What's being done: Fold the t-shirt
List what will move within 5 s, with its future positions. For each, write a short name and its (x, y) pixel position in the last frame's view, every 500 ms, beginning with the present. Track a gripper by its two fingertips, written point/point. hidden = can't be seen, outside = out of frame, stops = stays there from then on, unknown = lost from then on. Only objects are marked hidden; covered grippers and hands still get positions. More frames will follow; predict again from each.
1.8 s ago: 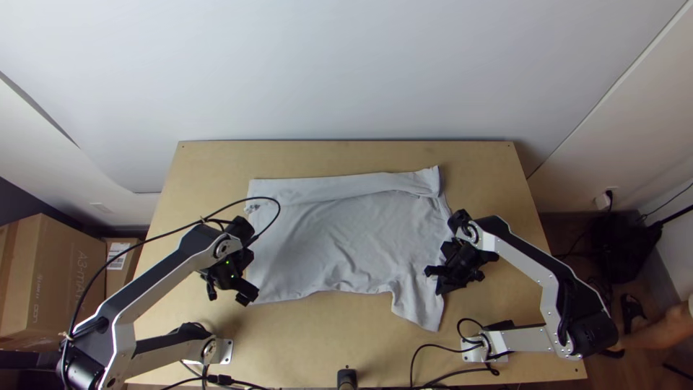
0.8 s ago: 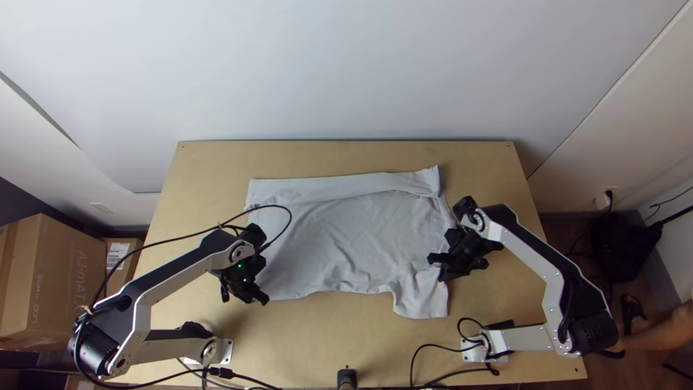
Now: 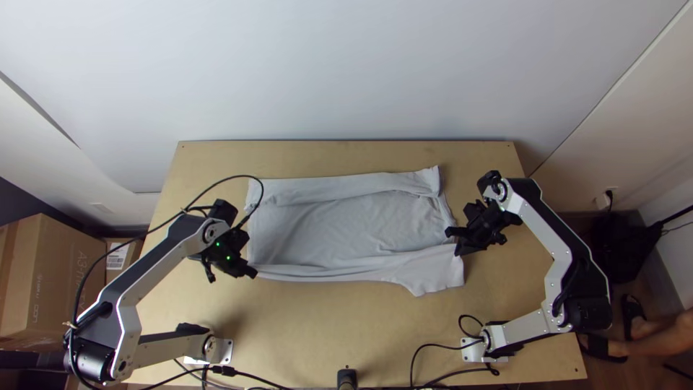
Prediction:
light grey t-shirt: (353, 231) (351, 219) (350, 210) (349, 205) (348, 203) (348, 203) (348, 203) (348, 203) (348, 203) (331, 204) (286, 208)
robot's left gripper: (232, 270)/(256, 282) (233, 244)/(258, 254) (232, 218)/(257, 226) (234, 202)/(258, 208) (234, 197)/(258, 202) (237, 192)/(261, 194) (227, 191)/(247, 184) (235, 212)/(249, 200) (252, 209)/(266, 199) (265, 207)/(282, 198) (204, 213)/(221, 200)
robot's right gripper: (442, 253)/(469, 256) (439, 229)/(465, 231) (432, 204)/(458, 207) (427, 185)/(452, 188) (420, 171)/(444, 173) (417, 171)/(441, 174) (434, 153)/(457, 163) (440, 136)/(449, 157) (433, 136)/(442, 157) (427, 136)/(438, 156) (428, 159)/(442, 178)

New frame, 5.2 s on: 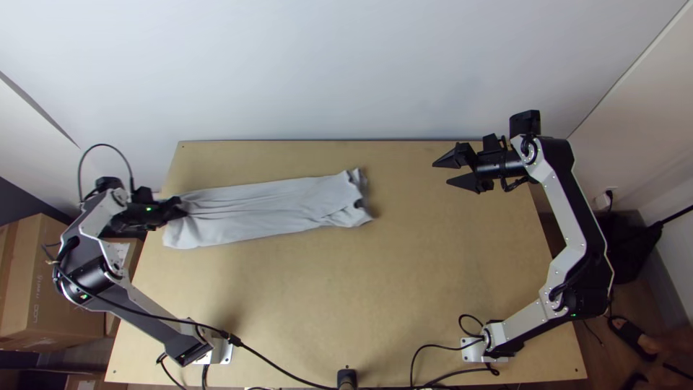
light grey t-shirt: (269, 209) (224, 213) (254, 210) (266, 207) (272, 206) (276, 205) (276, 205) (276, 205) (276, 205) (309, 204) (420, 175)
robot's left gripper: (177, 219)/(195, 206) (124, 212)/(156, 207) (182, 186)/(215, 192) (225, 172)/(256, 184) (269, 174)/(295, 190) (324, 175)/(350, 191) (221, 116)/(259, 116) (177, 135)/(216, 129) (156, 137)/(195, 128) (159, 143)/(197, 134) (164, 146)/(201, 136)
robot's right gripper: (432, 163)/(448, 181) (440, 174)/(461, 190) (444, 181)/(466, 197) (450, 193)/(471, 209) (453, 209)/(474, 226) (427, 203)/(453, 211) (350, 180)/(374, 184) (301, 200)/(326, 197) (296, 205)/(319, 205) (334, 198)/(356, 202) (447, 174)/(462, 192)

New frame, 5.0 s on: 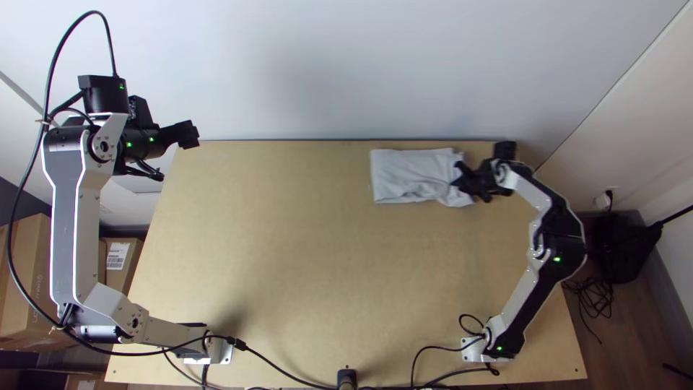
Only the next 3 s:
light grey t-shirt: (420, 175) (480, 181) stops
robot's left gripper: (164, 146)/(201, 136) (169, 150)/(205, 140) (139, 144)/(176, 133) (82, 172)/(130, 160) (137, 222)/(179, 215) (180, 241)/(215, 239) (181, 241)/(216, 239)
robot's right gripper: (447, 174)/(462, 192) (517, 186)/(527, 210) (595, 129)/(624, 152) (643, 129)/outside (578, 208)/(630, 219) (499, 231)/(532, 239) (500, 232)/(532, 241)

